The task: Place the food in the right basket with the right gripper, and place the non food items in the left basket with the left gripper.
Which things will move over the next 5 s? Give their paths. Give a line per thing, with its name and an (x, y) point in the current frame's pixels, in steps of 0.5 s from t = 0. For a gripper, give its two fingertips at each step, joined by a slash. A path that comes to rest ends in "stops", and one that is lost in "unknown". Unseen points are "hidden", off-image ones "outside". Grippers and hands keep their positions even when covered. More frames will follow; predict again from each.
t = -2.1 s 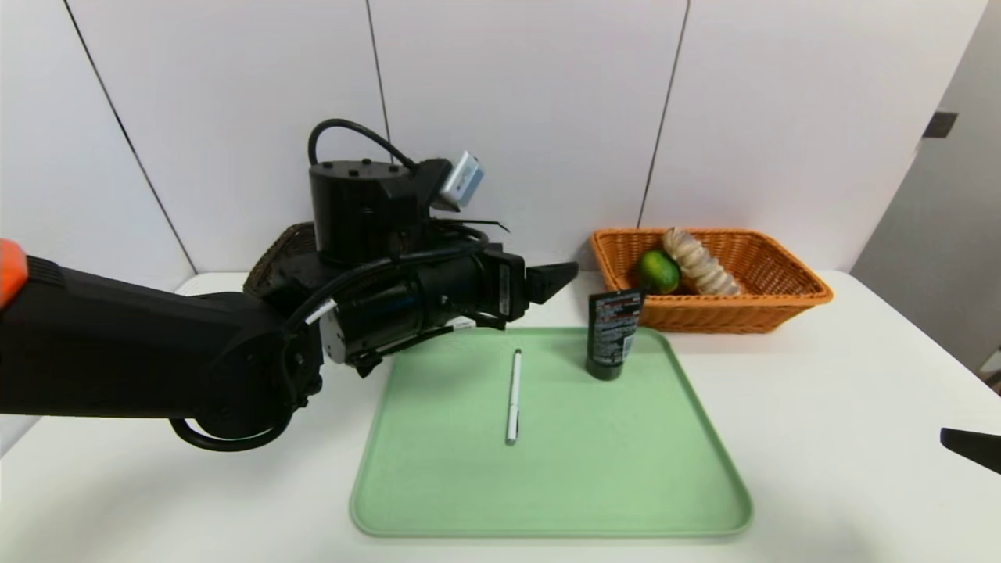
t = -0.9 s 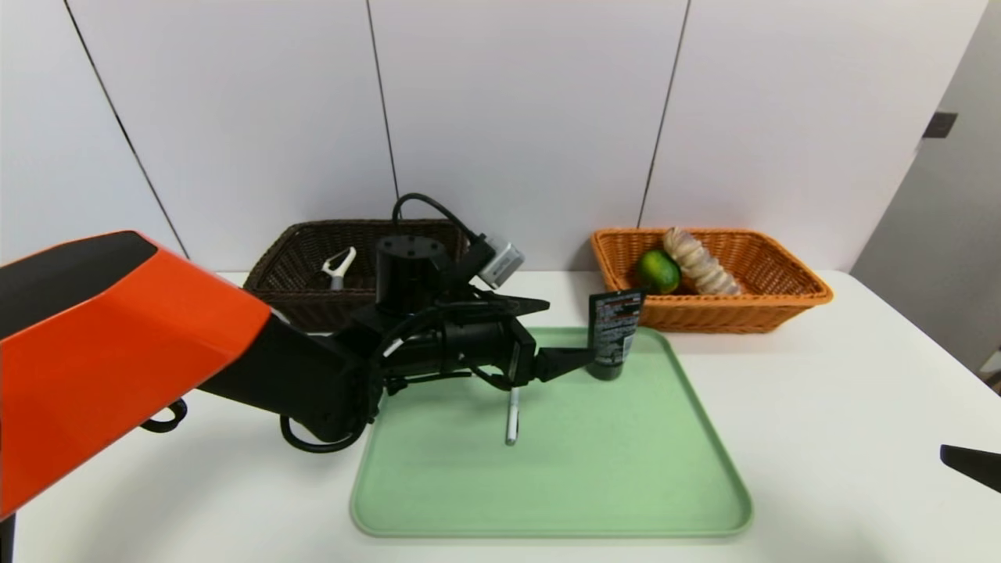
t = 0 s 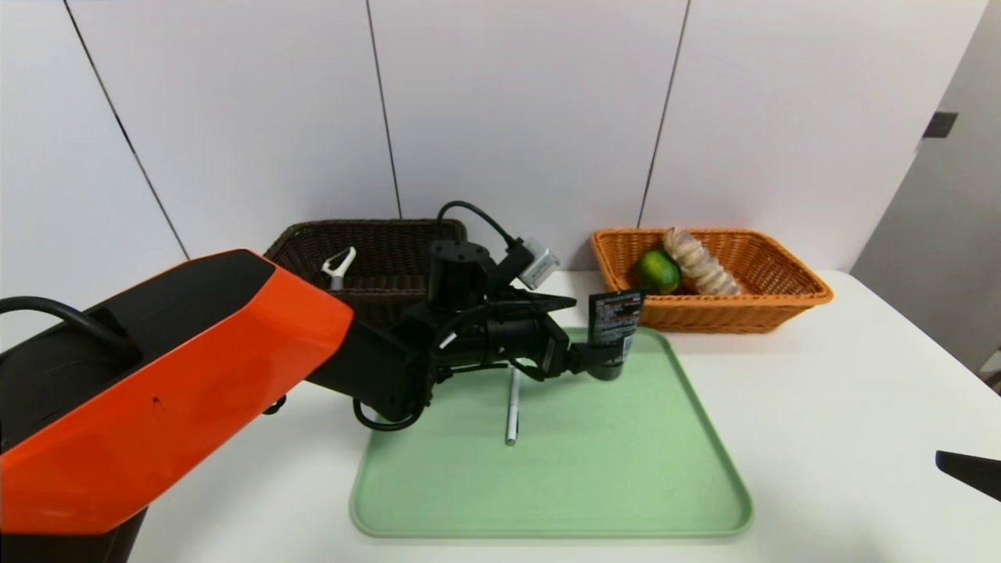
black cosmetic tube: (613, 332) (613, 332) (613, 332) (613, 331) (612, 323) (610, 314) (548, 280) (456, 232) (363, 185) (363, 235) (364, 258)
robot's left gripper: (574, 304)/(618, 345) (591, 312)/(637, 354) (610, 310)/(656, 352) (615, 311)/(658, 350) (631, 322)/(643, 332) (629, 319)/(639, 326) (607, 269)/(619, 274) (468, 174)/(481, 172) (379, 183)/(391, 180) (373, 233)/(383, 231) (373, 254)/(383, 252)
robot's right gripper: (941, 464)/outside (938, 469)/outside (939, 469)/outside (937, 474)/outside (935, 482)/outside (933, 487)/outside (921, 478)/outside (922, 466)/outside (932, 457)/outside (941, 433)/outside (940, 436)/outside

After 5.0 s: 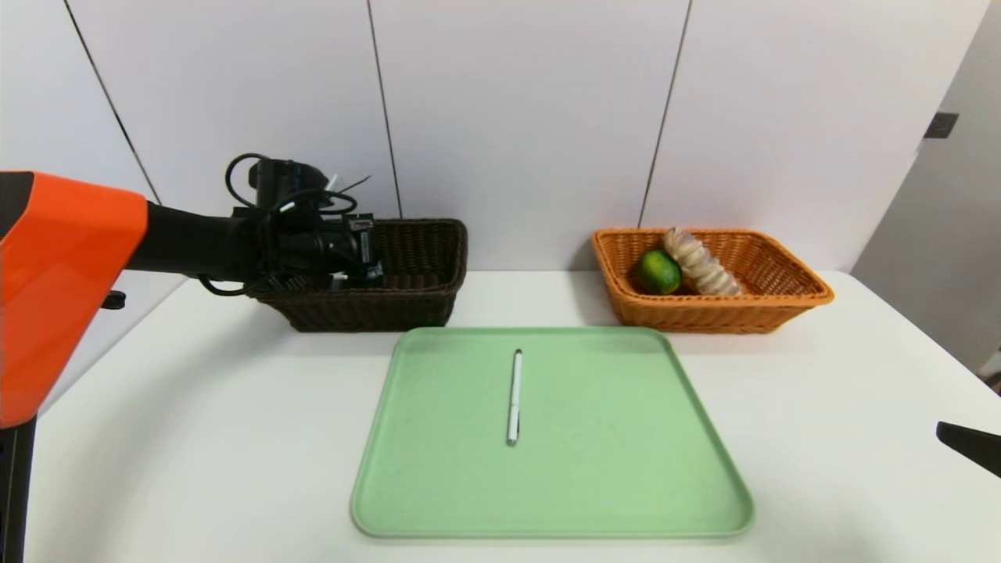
robot's left gripper: (373, 254)/(383, 252) (368, 252)/(392, 248) (346, 205)/(390, 197) (360, 245)/(437, 249) (395, 334)/(486, 340) (441, 372)/(528, 380) (466, 375)/(546, 384) (474, 380)/(551, 395) stops
robot's right gripper: (940, 436)/outside (940, 438)/outside (940, 436)/outside (909, 442)/outside (884, 448)/(987, 443) (883, 447)/(986, 442) (886, 459)/(990, 454) (889, 469)/(992, 463) (861, 414)/(953, 400) (835, 400)/(903, 375) (837, 418)/(905, 391)

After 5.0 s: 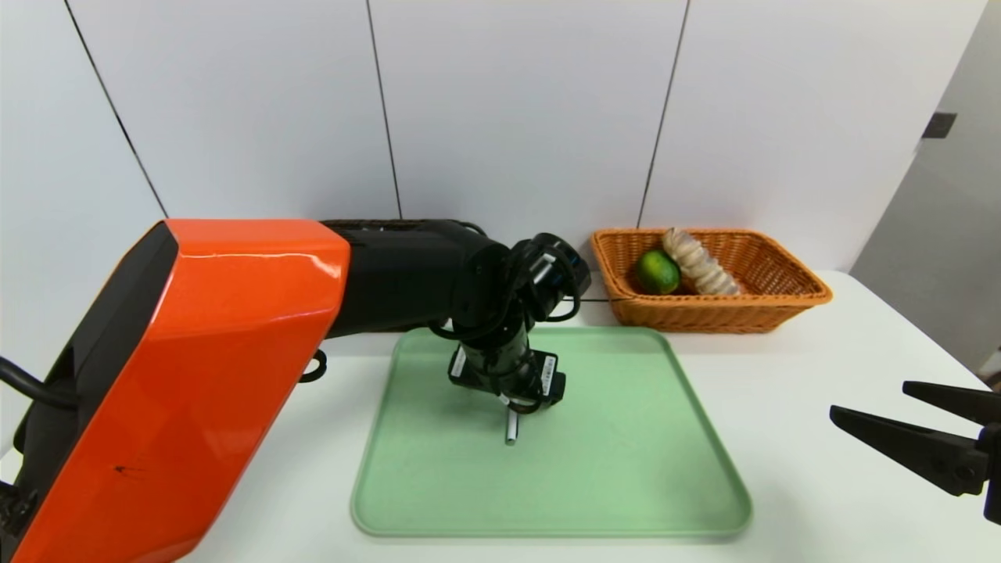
white pen: (515, 396) (515, 396) (513, 395) (506, 386) (500, 290) (395, 200) (338, 228) (328, 257) (335, 266) hidden hidden
robot's left gripper: (476, 383)/(548, 400) (484, 387)/(533, 399) (507, 395)/(510, 396) (508, 382)/(512, 383) (510, 280)/(514, 280) (401, 191)/(404, 190) (338, 226)/(340, 224) (332, 256)/(334, 254) (336, 267)/(340, 263) (320, 279)/(350, 249) (272, 152)/(331, 114)
robot's right gripper: (837, 418)/(905, 391) (840, 424)/(909, 391) (847, 425)/(915, 390) (856, 435)/(923, 398) (858, 445)/(925, 407) (858, 450)/(925, 412) (860, 458)/(928, 419) (859, 461)/(927, 421) (857, 464)/(925, 425) stops

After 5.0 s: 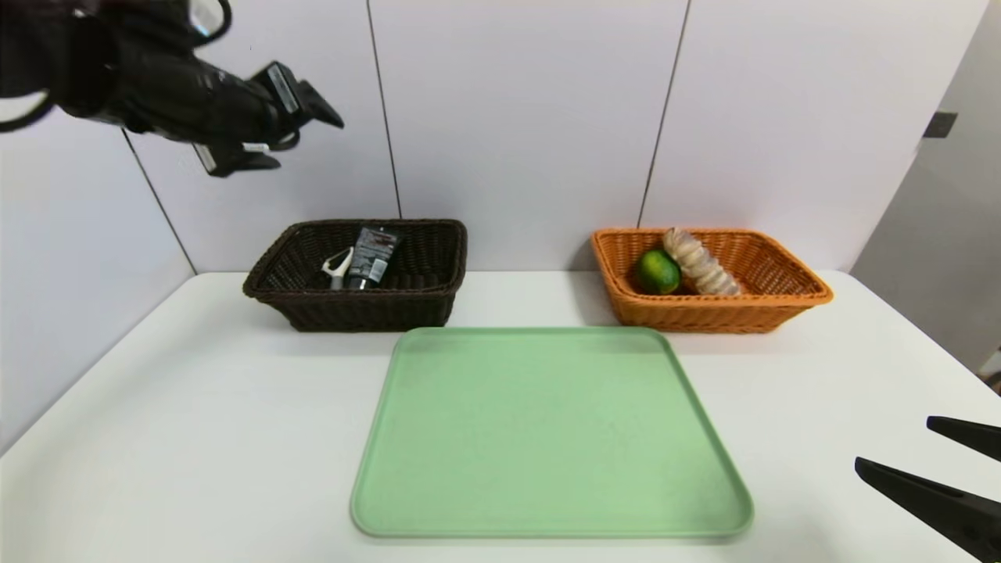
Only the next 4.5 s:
robot's left gripper: (272, 152)/(331, 114) (210, 196)/(289, 207) outside/(81, 354) outside outside outside stops
robot's right gripper: (862, 469)/(930, 427) (892, 427)/(971, 383) (977, 411)/outside outside outside outside stops

